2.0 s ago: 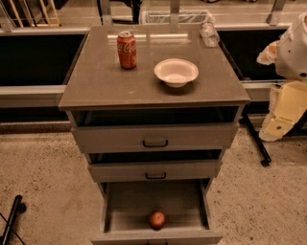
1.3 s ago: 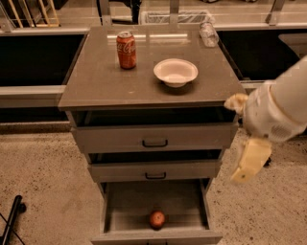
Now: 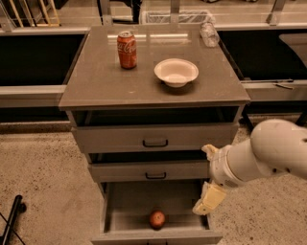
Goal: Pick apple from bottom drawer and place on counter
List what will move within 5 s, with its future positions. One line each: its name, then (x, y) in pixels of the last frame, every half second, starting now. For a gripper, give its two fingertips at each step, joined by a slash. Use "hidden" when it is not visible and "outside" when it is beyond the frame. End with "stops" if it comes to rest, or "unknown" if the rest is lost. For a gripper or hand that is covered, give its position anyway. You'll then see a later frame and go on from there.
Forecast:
robot gripper with yellow fingers: (203, 148)/(195, 212) (197, 154)/(191, 213) (191, 159)/(187, 215) (182, 167)/(180, 220) (167, 181)/(167, 231) (156, 193)/(158, 240) (159, 195)/(160, 242) (163, 196)/(162, 239) (163, 197)/(163, 230) (163, 195)/(163, 223) (160, 195)/(162, 223)

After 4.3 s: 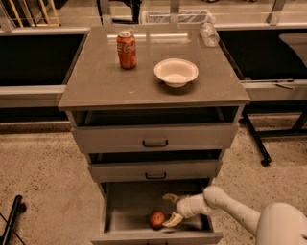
red apple: (157, 219) (157, 219) (157, 219) (157, 218) (156, 217) (156, 217) (157, 216) (159, 211) (156, 208) (151, 205) (145, 201)
robot gripper with yellow fingers: (164, 197)/(164, 224) (161, 194)/(162, 222) (159, 197)/(160, 224) (156, 201)/(157, 225) (153, 205)/(154, 225) (153, 207)/(153, 226) (153, 207)/(153, 226) (154, 201)/(156, 223) (150, 196)/(153, 220) (144, 193)/(148, 218) (138, 189)/(143, 216)

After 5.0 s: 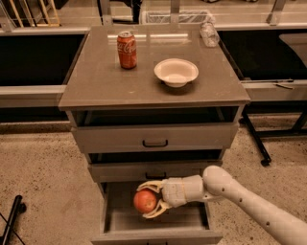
red apple: (145, 201) (134, 197) (123, 192) (113, 177) (106, 141) (104, 137) (106, 124) (108, 108) (109, 103) (108, 101) (103, 94)
robot gripper with yellow fingers: (138, 189)/(143, 216) (125, 185)/(134, 213) (112, 181)/(124, 209) (101, 165)/(114, 196) (94, 126)/(103, 161) (92, 122)/(101, 157) (94, 109)/(103, 143) (98, 94)/(105, 125) (99, 89)/(106, 120) (99, 87)/(106, 117) (94, 79)/(100, 111)

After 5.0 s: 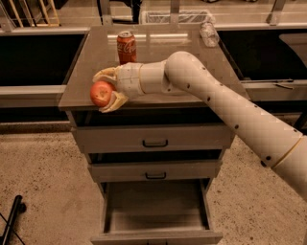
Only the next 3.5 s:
red apple: (103, 94) (98, 84) (93, 73) (90, 67) (94, 68) (98, 69) (100, 69) (103, 68)
robot gripper with yellow fingers: (94, 79)/(100, 111) (89, 69)/(95, 101) (84, 58)/(90, 91) (83, 52)/(88, 84) (88, 54)/(89, 84) (93, 56)/(90, 83) (97, 57)/(91, 82) (101, 57)/(93, 80)

